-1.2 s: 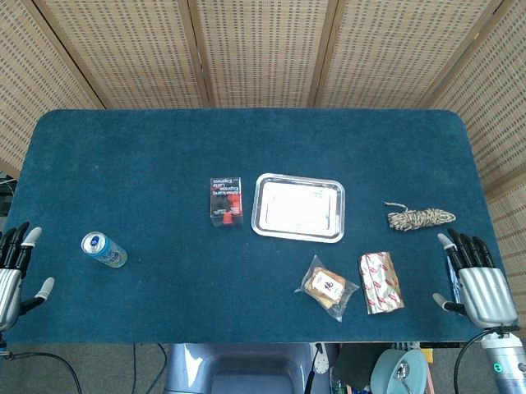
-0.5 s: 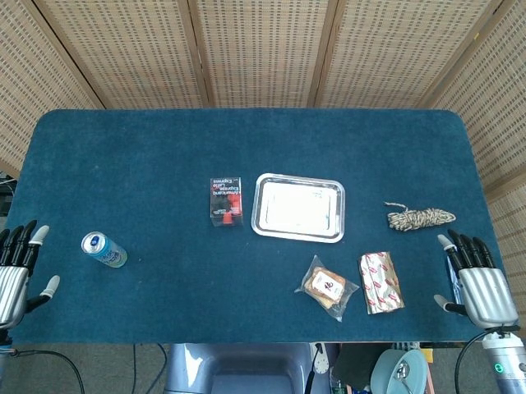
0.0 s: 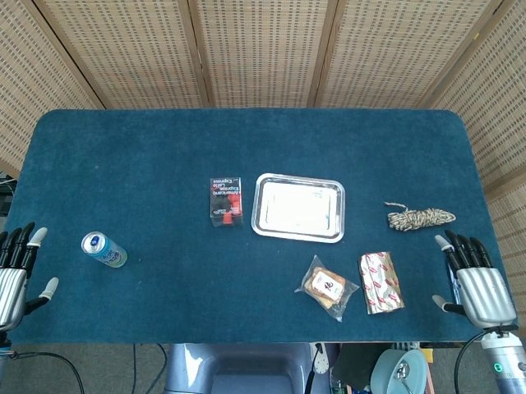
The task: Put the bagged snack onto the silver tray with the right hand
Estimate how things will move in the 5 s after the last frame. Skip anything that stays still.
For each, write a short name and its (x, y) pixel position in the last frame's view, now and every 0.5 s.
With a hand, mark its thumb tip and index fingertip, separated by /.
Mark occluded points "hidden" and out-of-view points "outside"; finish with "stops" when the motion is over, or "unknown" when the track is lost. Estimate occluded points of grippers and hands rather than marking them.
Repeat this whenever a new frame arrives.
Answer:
snack in clear bag: (327, 287) (327, 287) (327, 287) (327, 287) (327, 287) (327, 287) (327, 287) (328, 288) (332, 293) (339, 300) (335, 297)
left robot hand: (55, 280)/(44, 230) (57, 281)/(47, 231) (57, 286)/(46, 236) (55, 293)/(43, 244) (51, 297)/(36, 249) (44, 298)/(26, 250) (38, 295)/(18, 247) stops
right robot hand: (435, 297)/(437, 237) (425, 300)/(420, 240) (396, 309)/(378, 254) (370, 324)/(340, 274) (352, 336)/(312, 293) (339, 333)/(295, 296) (334, 324)/(288, 289) (333, 317)/(288, 282) (339, 315)/(301, 284) (341, 317)/(313, 295) (338, 314)/(309, 292)

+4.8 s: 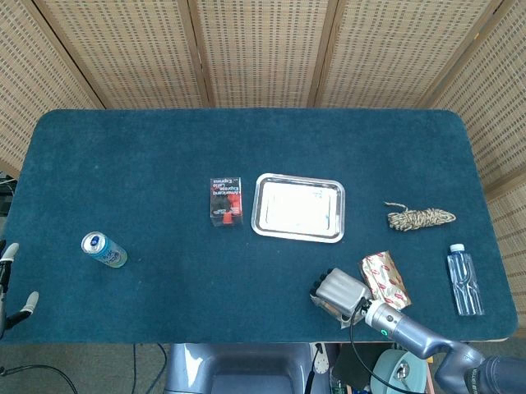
snack in clear bag: (338, 300) (329, 291) (331, 249) (330, 219) (318, 207) (307, 206) (304, 207) stops
left robot hand: (35, 294)/(16, 245) (37, 291)/(18, 242) (40, 285)/(22, 237) (40, 279)/(23, 230) (39, 273)/(21, 224) (34, 270)/(15, 223) (33, 270)/(13, 222) (32, 270)/(12, 222) (35, 268)/(17, 220) (49, 265)/(36, 215) (61, 265)/(52, 214)
right robot hand: (340, 316)/(312, 295) (334, 310)/(302, 286) (334, 269)/(307, 240) (333, 237)/(307, 208) (322, 221)/(296, 195) (311, 216)/(285, 192) (309, 216)/(281, 190) (312, 214)/(277, 181) (322, 214)/(283, 174) (357, 230)/(328, 179) (430, 257)/(429, 197)

